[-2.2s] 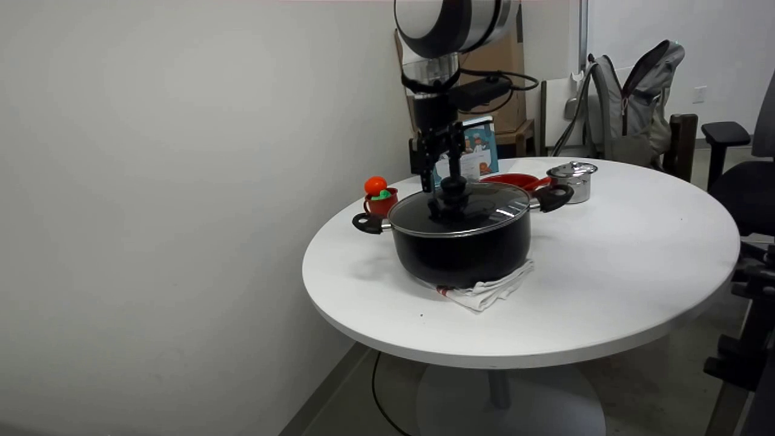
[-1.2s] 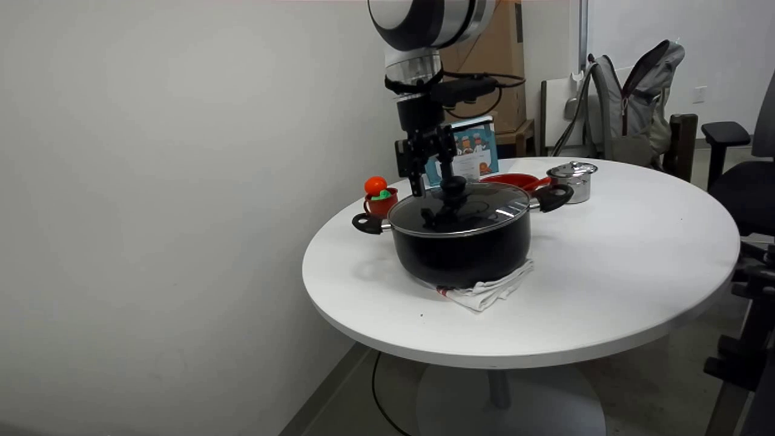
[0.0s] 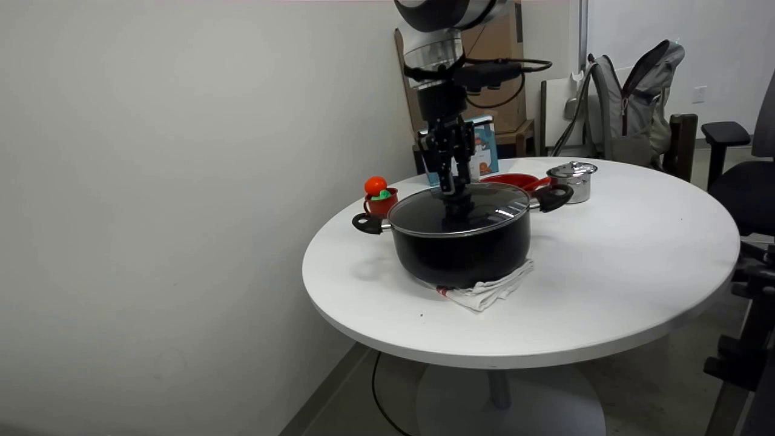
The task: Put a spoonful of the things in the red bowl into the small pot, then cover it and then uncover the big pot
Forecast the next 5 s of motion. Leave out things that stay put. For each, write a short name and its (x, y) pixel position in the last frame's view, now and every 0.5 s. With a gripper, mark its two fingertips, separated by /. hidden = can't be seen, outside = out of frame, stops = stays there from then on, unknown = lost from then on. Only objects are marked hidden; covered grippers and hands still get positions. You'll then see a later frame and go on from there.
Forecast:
large glass lid with black knob: (459, 208) (460, 199) (472, 139) (556, 104) (685, 101) (733, 124) (706, 145) (680, 173) (655, 201) (631, 220) (630, 236)
gripper: (465, 184)/(450, 194) (466, 180)/(453, 188) (468, 116)/(454, 122) (547, 64)/(531, 69) (693, 73)/(673, 81) (751, 89)/(731, 98) (715, 118)/(696, 128) (668, 151)/(651, 162) (644, 177)/(630, 189) (628, 193)/(615, 205) (632, 211)/(619, 223)

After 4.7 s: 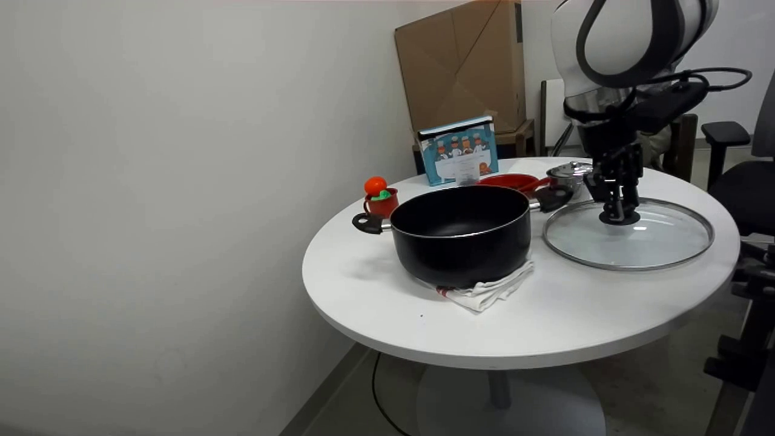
gripper: (630, 206)/(616, 219) (643, 209)/(625, 225) (671, 189)/(643, 209) (665, 133)/(632, 147) (628, 99)/(593, 111) (597, 112)/(562, 125) (599, 127)/(565, 142) (600, 139)/(566, 153) (589, 155)/(563, 167) (575, 163)/(568, 166) (573, 163)/(567, 166)

